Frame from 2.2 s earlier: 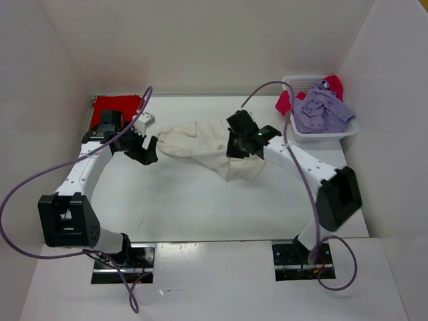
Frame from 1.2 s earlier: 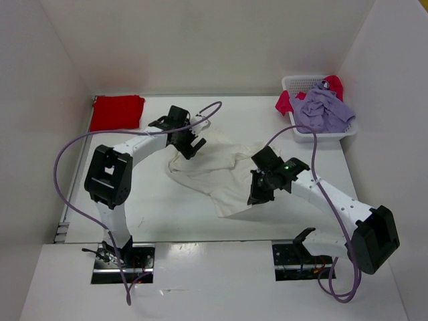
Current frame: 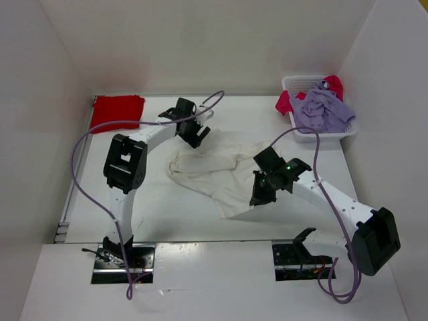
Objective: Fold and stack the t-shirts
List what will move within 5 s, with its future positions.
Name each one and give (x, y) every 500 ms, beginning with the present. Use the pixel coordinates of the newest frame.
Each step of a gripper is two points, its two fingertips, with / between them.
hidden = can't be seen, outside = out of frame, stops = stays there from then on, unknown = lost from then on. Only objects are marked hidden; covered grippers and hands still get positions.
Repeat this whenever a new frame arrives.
white t-shirt: (220, 171) (220, 171) (206, 153) (188, 140) (192, 160) (191, 161) (191, 159) (188, 137) (185, 116) (194, 130) (209, 170)
robot's left gripper: (188, 135)/(200, 146) (198, 145)/(199, 146) (186, 129)/(186, 129) (137, 126)/(141, 128) (135, 160)/(146, 167) (155, 156)/(167, 162) (160, 161)/(166, 165) (163, 165)/(163, 165) (123, 85)/(123, 85) (114, 128)/(114, 128) (118, 185)/(118, 185)
robot's right gripper: (251, 204)/(251, 204) (252, 204)/(252, 204) (255, 173)/(255, 173) (266, 147)/(266, 147) (258, 175)/(258, 175) (257, 175)/(257, 175) (256, 177)/(256, 177) (256, 177)/(256, 177) (273, 93)/(273, 93) (275, 159)/(275, 159) (263, 201)/(263, 201)

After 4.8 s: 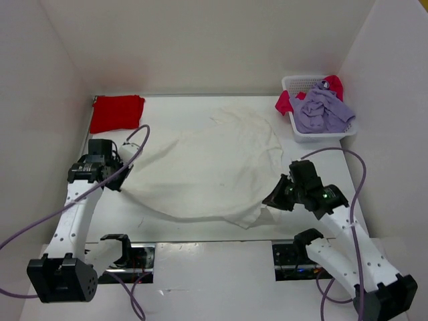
white t-shirt: (209, 167) (210, 174) (208, 159) (207, 143) (205, 153) (205, 149) (206, 145) stops
robot's left gripper: (120, 183)/(120, 183) (121, 173)/(121, 173) (95, 26)/(95, 26) (129, 108)/(129, 108) (125, 172)/(125, 172) (122, 173)/(122, 173) (127, 150)/(127, 150) (126, 153)/(131, 155) (108, 157)/(122, 160) (116, 169)/(131, 172) (128, 173)/(128, 173)
robot's right gripper: (264, 202)/(264, 202) (259, 181)/(259, 181) (305, 43)/(305, 43) (271, 110)/(271, 110) (266, 191)/(266, 191) (265, 167)/(265, 167) (263, 139)/(263, 139) (259, 136)/(267, 139) (264, 155)/(282, 163) (274, 169)/(288, 183) (278, 178)/(279, 179)

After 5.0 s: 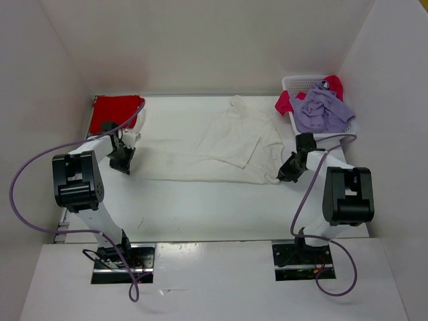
white t-shirt: (206, 144) (199, 154) (193, 169) (189, 183) stops
robot's left gripper: (128, 173)/(128, 173) (117, 180)/(117, 180) (103, 199)/(103, 199) (85, 199)/(93, 205) (171, 155)/(175, 163) (219, 193)/(219, 204) (228, 202)/(228, 210) (229, 208)/(229, 208) (223, 189)/(223, 189) (211, 175)/(212, 176) (182, 145)/(188, 150)
robot's right gripper: (279, 178)/(279, 179) (279, 172)/(279, 172) (277, 191)/(279, 192) (281, 192)/(283, 194) (262, 199)/(262, 199) (261, 213)/(261, 213) (262, 212)/(262, 212) (262, 210)/(262, 210) (262, 210)/(262, 210) (262, 210)/(262, 210) (253, 170)/(259, 174)

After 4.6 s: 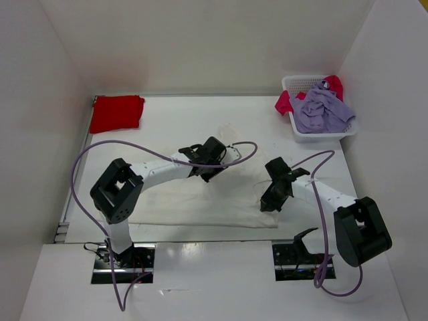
white t-shirt: (189, 183) (189, 183) (189, 183) (189, 183) (189, 183) (190, 183) (190, 184) (189, 188) (188, 193) stops
robot's left gripper: (209, 172)/(211, 176) (153, 126)/(161, 131) (104, 145)/(118, 147) (111, 147)/(125, 148) (112, 143)/(126, 144) (114, 141)/(127, 142) (131, 139)/(131, 139) (119, 150)/(119, 150) (115, 164)/(115, 164) (112, 163)/(112, 163) (115, 174)/(115, 174)
robot's right gripper: (262, 209)/(262, 210) (244, 142)/(253, 147) (227, 130)/(241, 131) (226, 125)/(239, 126) (230, 128)/(230, 128) (231, 123)/(231, 123) (233, 138)/(233, 138) (245, 149)/(245, 149) (255, 180)/(255, 180) (252, 181)/(252, 181) (246, 197)/(250, 199)

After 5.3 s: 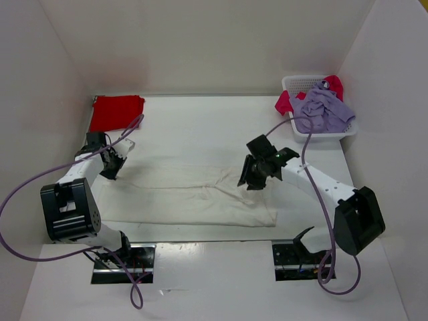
robot's left gripper: (115, 176)/(115, 176) (115, 177)/(115, 177) (115, 178)/(115, 178) (114, 177)/(114, 177) (113, 177)/(113, 177) (113, 177)/(113, 177) (113, 177)/(113, 177) (113, 177)/(113, 177) (113, 177)/(113, 177) (106, 177)/(109, 179) (85, 164)/(91, 167)
robot's right gripper: (239, 185)/(247, 188) (223, 173)/(233, 175) (224, 178)/(225, 178) (216, 201)/(216, 201) (204, 216)/(215, 216) (236, 202)/(245, 205) (242, 214)/(254, 218) (249, 213)/(249, 213) (246, 218)/(250, 220) (250, 189)/(258, 193) (260, 176)/(261, 177)

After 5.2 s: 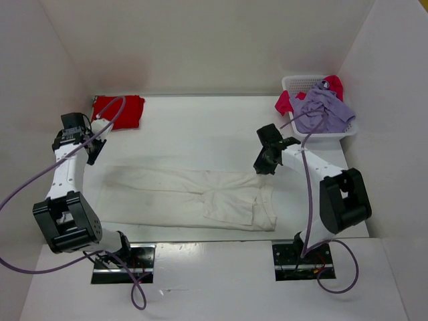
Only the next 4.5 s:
white t-shirt: (188, 198) (188, 198) (188, 198) (187, 195) (185, 189) (183, 185) (179, 185) (176, 182) (171, 172) (169, 167)
robot's left gripper: (84, 156)/(92, 160) (107, 163)/(113, 166) (102, 159)/(116, 166) (112, 168)/(112, 168) (105, 169)/(105, 169) (102, 173)/(102, 173) (100, 177)/(100, 177) (97, 182)/(99, 183) (102, 188)/(109, 192) (96, 185)/(106, 190)
robot's right gripper: (259, 172)/(259, 172) (262, 166)/(262, 166) (262, 155)/(275, 162) (265, 177)/(268, 178) (255, 153)/(264, 157) (260, 153)/(270, 159) (260, 193)/(268, 201) (251, 170)/(251, 170) (224, 106)/(241, 111) (185, 153)/(209, 148)

